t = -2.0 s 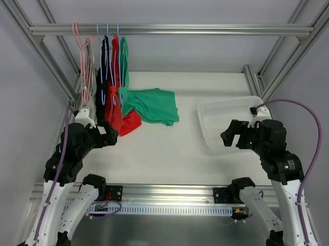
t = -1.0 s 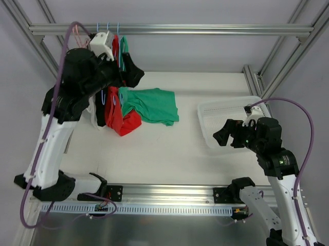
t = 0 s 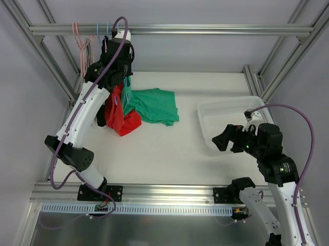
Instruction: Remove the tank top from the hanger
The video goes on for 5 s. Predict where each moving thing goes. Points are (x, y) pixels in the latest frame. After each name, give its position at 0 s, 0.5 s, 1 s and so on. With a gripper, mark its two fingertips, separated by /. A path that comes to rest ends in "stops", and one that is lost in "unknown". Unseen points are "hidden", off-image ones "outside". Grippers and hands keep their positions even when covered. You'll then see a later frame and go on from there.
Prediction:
green tank top: (148, 101) (147, 101) (146, 100) (149, 100) (153, 118) (152, 124) (152, 125) (154, 123) (158, 118) (162, 116) (160, 124)
light blue hanger: (124, 64) (126, 64) (128, 60) (141, 81) (152, 116) (151, 129) (151, 128) (151, 127) (155, 118) (163, 88) (170, 53)
robot's left gripper: (123, 67)/(126, 67) (126, 64)/(126, 64) (129, 61)/(130, 61) (141, 78)/(141, 78) (149, 121)/(149, 121) (148, 136)/(149, 136) (148, 135)/(149, 135) (150, 134)/(151, 134) (153, 133)/(153, 133) (157, 105)/(157, 105) (166, 74)/(167, 75)
robot's right gripper: (213, 139)/(229, 138) (213, 139)/(229, 138) (213, 139)/(229, 138) (213, 138)/(229, 138) (203, 129)/(215, 124) (180, 124)/(189, 118) (178, 114)/(183, 111) (177, 109)/(177, 109) (203, 90)/(203, 90) (202, 98)/(202, 98) (179, 139)/(179, 139)

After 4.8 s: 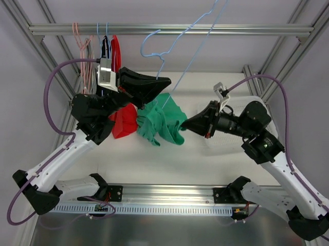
green tank top: (160, 119) (158, 134) (158, 139) (158, 139) (158, 139) (158, 139) (158, 139) (158, 139) (160, 141) (167, 137) (191, 107)
light blue hanger: (177, 51) (155, 58) (142, 97) (139, 94) (142, 64) (144, 61) (142, 64) (142, 64) (146, 64) (147, 64) (150, 64)
robot's left gripper: (169, 79)/(169, 80) (153, 80)/(154, 80) (139, 120)/(139, 121) (140, 100)/(141, 100) (139, 58)/(139, 57) (149, 64)/(149, 64) (132, 76)/(148, 73) (105, 104)/(122, 106) (91, 124)/(111, 124) (88, 126)/(108, 125) (85, 128)/(105, 127)
robot's right gripper: (181, 123)/(181, 123) (171, 145)/(171, 145) (168, 138)/(181, 130) (177, 132)/(192, 125) (179, 132)/(194, 125) (178, 134)/(192, 126) (163, 133)/(175, 122) (149, 133)/(158, 122) (157, 132)/(158, 131) (166, 117)/(166, 117) (205, 63)/(205, 63)

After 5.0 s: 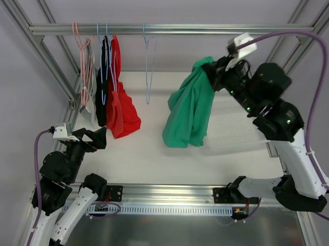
green tank top: (191, 107) (232, 94) (231, 116) (229, 126) stops
red tank top: (120, 105) (120, 105) (120, 105) (120, 105) (120, 105) (120, 105) (121, 104) (122, 103) (122, 103) (122, 110) (124, 126)
light blue hanger: (112, 65) (112, 65) (112, 65) (112, 65) (112, 65) (112, 65) (114, 64) (114, 61) (115, 68) (120, 93) (130, 133)
robot's left gripper: (85, 128)/(105, 127) (85, 128)/(105, 127) (85, 127)/(105, 126) (80, 104)/(101, 104) (100, 72)/(124, 73) (106, 70)/(120, 70) (115, 72)/(116, 72) (117, 69)/(117, 69) (119, 72)/(119, 72) (116, 102)/(116, 102) (126, 145)/(127, 145)
robot's right gripper: (205, 63)/(205, 63) (254, 44)/(254, 44) (244, 86)/(244, 86) (234, 112)/(250, 117) (237, 99)/(257, 103) (221, 107)/(236, 108) (219, 109)/(234, 109) (219, 108)/(232, 109) (218, 107)/(231, 108) (208, 111)/(217, 108) (176, 131)/(184, 124)

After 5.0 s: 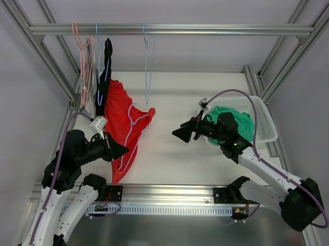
red tank top: (125, 127) (126, 130) (129, 131) (143, 126) (164, 128) (170, 139) stops
light blue hanger: (132, 135) (135, 139) (138, 139) (146, 126) (145, 77) (130, 58) (126, 92) (133, 70) (139, 61) (143, 64) (144, 64)
robot's left gripper: (129, 149)/(129, 149) (134, 157)/(134, 157) (134, 155)/(134, 155) (134, 149)/(134, 149) (136, 118)/(135, 119) (128, 92)/(128, 93) (130, 111)/(131, 111) (135, 75)/(135, 75) (145, 68)/(145, 68) (138, 77)/(146, 75) (102, 104)/(120, 105)
robot's right gripper: (172, 132)/(180, 125) (153, 126)/(161, 122) (160, 118)/(160, 118) (190, 99)/(190, 99) (214, 92)/(214, 92) (178, 136)/(178, 136) (174, 136)/(185, 131) (174, 135)/(186, 130) (176, 135)/(187, 128) (172, 135)/(185, 129) (160, 131)/(173, 124)

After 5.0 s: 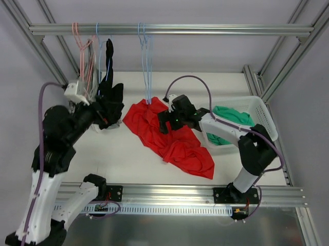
red tank top: (169, 139) (169, 139) (173, 139) (201, 102) (240, 107) (239, 121) (237, 124) stops
robot's left gripper: (105, 102)/(123, 103) (94, 127)/(114, 128) (94, 127)/(113, 129) (93, 127)/(113, 129) (93, 128)/(113, 129) (93, 128)/(113, 129) (93, 128)/(113, 129) (93, 128)/(113, 129) (93, 128)/(113, 129) (95, 126)/(114, 128) (87, 127)/(108, 125)
robot's right gripper: (160, 131)/(174, 124) (168, 136)/(172, 135) (176, 118)/(176, 118) (211, 70)/(211, 70) (267, 58)/(267, 58) (240, 106)/(240, 106) (246, 110)/(246, 110) (245, 130)/(245, 130) (240, 127)/(240, 127) (249, 112)/(253, 128) (244, 110)/(264, 119)

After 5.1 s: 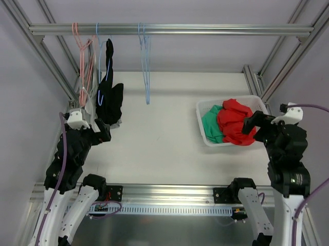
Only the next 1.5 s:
robot's right gripper: (246, 118)/(268, 123) (252, 142)/(277, 143) (250, 146)/(274, 148) (248, 146)/(272, 148)

